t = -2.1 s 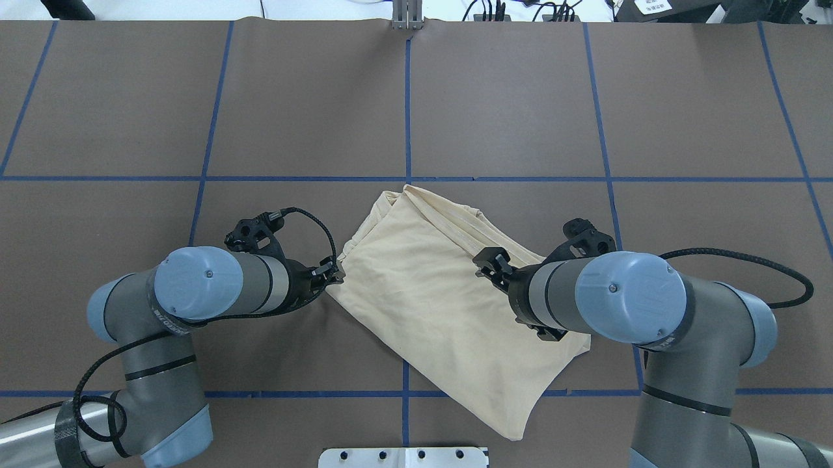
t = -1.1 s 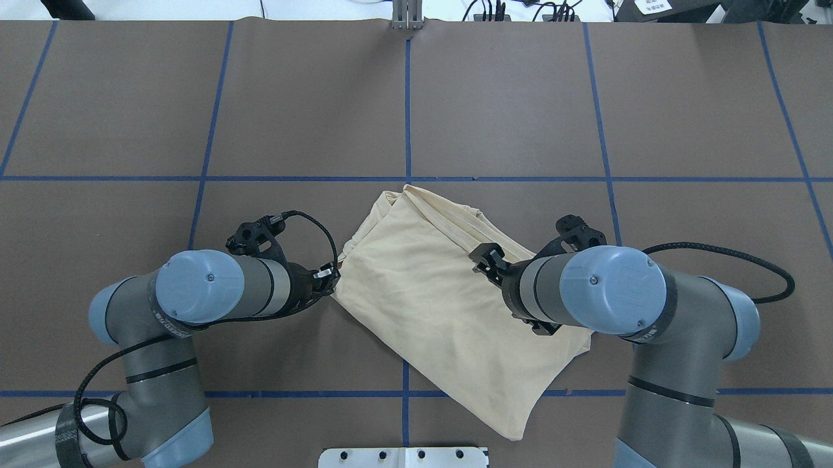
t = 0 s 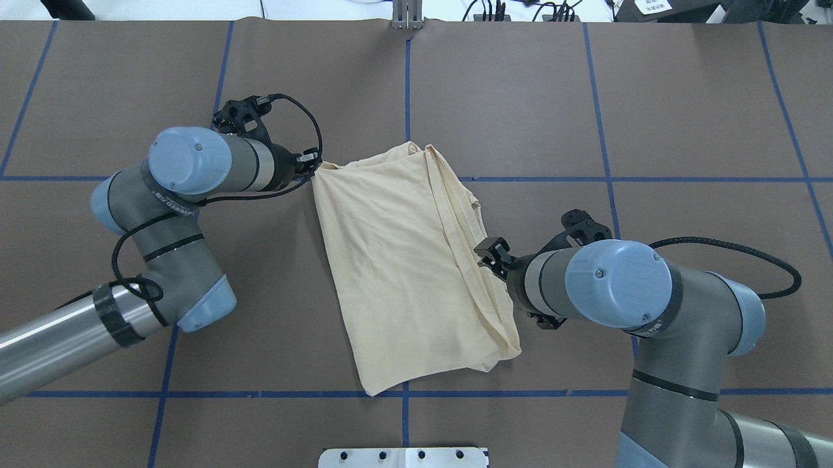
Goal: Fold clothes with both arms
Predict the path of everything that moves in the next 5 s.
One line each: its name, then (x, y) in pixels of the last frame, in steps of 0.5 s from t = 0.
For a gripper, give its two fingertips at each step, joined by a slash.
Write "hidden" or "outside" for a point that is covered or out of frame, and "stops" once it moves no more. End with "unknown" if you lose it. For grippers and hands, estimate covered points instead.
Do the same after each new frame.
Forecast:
cream folded shirt: (410, 268) (388, 235) stops
robot's left gripper: (312, 172)/(312, 172) (321, 123)/(321, 123) (309, 115)/(331, 107) (305, 117)/(328, 107) (304, 117)/(328, 107) (304, 118)/(328, 108) (303, 118)/(328, 108) (303, 118)/(327, 108) (302, 119)/(326, 108) (295, 133)/(318, 120) (282, 232)/(307, 212)
robot's right gripper: (484, 263)/(519, 304) (483, 254)/(518, 296) (461, 268)/(493, 310) (442, 281)/(467, 323) (444, 291)/(467, 330) (447, 298)/(470, 335) (448, 303)/(468, 336) (453, 317)/(455, 320) (451, 311)/(451, 312) (456, 312)/(457, 314) (460, 316)/(460, 317)

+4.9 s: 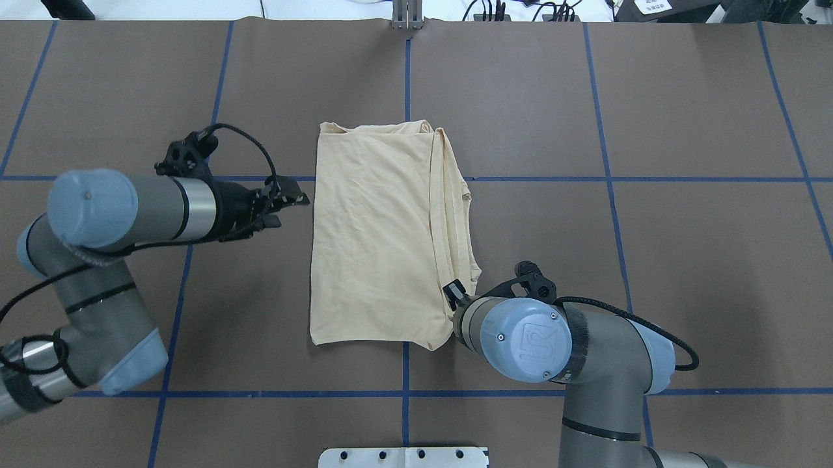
cream folded shirt: (389, 237) (389, 237) (389, 237) (389, 237) (390, 240) (394, 259) (399, 278) (403, 296) (407, 309) (410, 314) (408, 296)
robot's left gripper: (283, 215)/(308, 196) (292, 317)/(323, 292) (304, 335)/(330, 314) (310, 348)/(333, 330) (315, 347)/(331, 335) (324, 340)/(325, 339) (327, 364)/(327, 363) (325, 380)/(326, 379) (324, 381)/(324, 381) (321, 393)/(321, 393) (322, 383)/(322, 382)
robot's right gripper: (460, 315)/(460, 316) (460, 318)/(460, 319) (459, 318)/(460, 319) (459, 318)/(460, 319) (459, 319)/(460, 320) (460, 319)/(460, 320) (470, 337)/(471, 338) (487, 380)/(487, 381) (486, 409)/(487, 410) (485, 416)/(486, 418) (487, 368)/(488, 369)

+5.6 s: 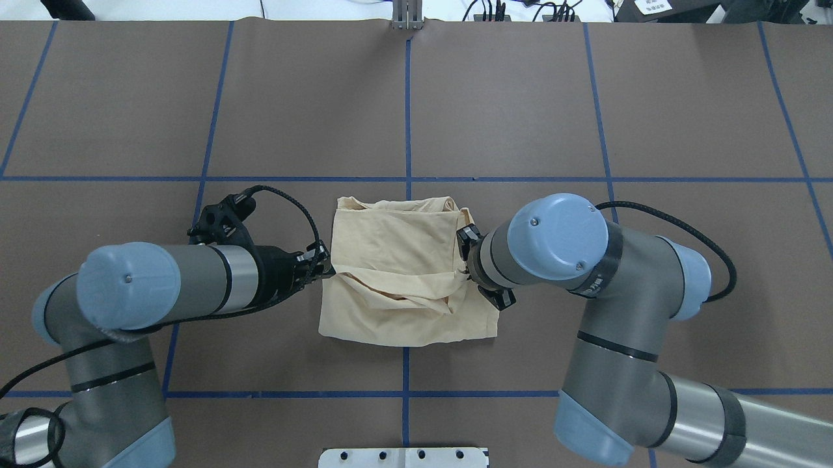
cream folded shirt: (406, 274) (407, 260) (405, 251) (406, 242) stops
robot's left gripper: (331, 271)/(331, 271) (323, 214)/(324, 214) (322, 192)/(323, 191) (320, 185)/(321, 184) (295, 157)/(317, 143) (287, 145)/(311, 132) (254, 129)/(278, 121) (215, 123)/(236, 117) (210, 123)/(231, 117) (209, 123)/(230, 117) (199, 118)/(220, 113)
robot's right gripper: (469, 274)/(470, 275) (474, 233)/(474, 234) (463, 210)/(464, 211) (463, 192)/(464, 193) (451, 138)/(473, 167) (467, 125)/(495, 163) (451, 157)/(482, 194) (430, 208)/(443, 222) (426, 214)/(426, 214) (444, 172)/(444, 172) (481, 122)/(481, 122)

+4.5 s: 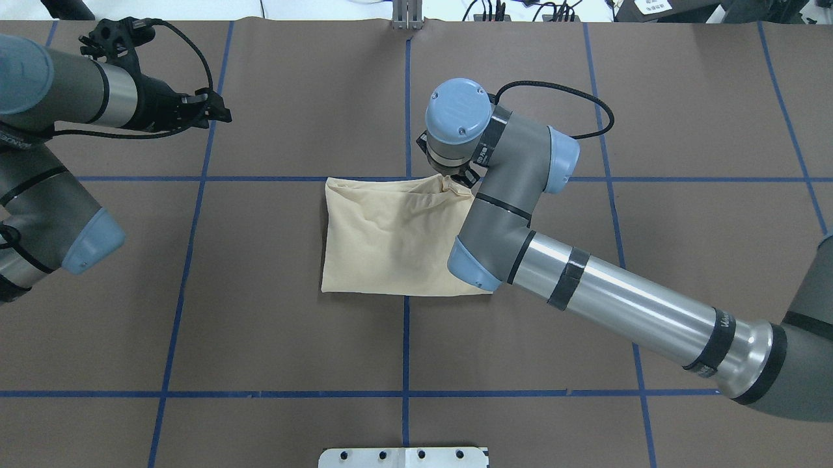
robot's left gripper: (209, 123)/(230, 117) (198, 118)/(219, 113) (116, 107)/(138, 109) outside outside outside outside outside outside outside outside
robot's right gripper: (446, 170)/(446, 170) (484, 121)/(484, 121) (615, 95)/(615, 95) (789, 125)/(789, 125) outside outside outside outside outside outside outside

